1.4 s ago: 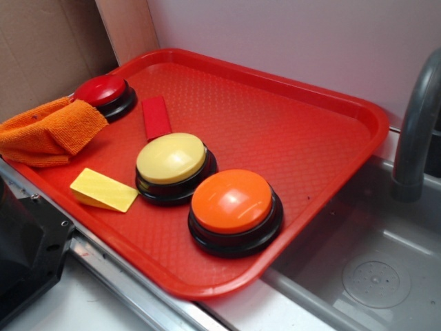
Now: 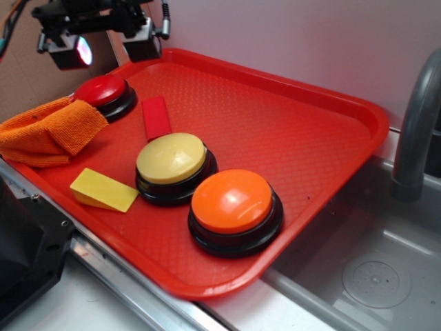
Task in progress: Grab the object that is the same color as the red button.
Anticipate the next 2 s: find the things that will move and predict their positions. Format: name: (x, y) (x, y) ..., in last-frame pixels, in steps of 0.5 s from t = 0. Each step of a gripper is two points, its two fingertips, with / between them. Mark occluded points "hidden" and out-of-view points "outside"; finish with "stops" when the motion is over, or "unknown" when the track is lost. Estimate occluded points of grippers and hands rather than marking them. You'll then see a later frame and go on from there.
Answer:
red block: (156, 119) (156, 119) (158, 121) (145, 125) (133, 94)
robot's right gripper: (95, 72)/(150, 65) (124, 111)/(173, 104) (149, 133)/(195, 125) (146, 133)/(182, 127) (144, 87)/(175, 91)

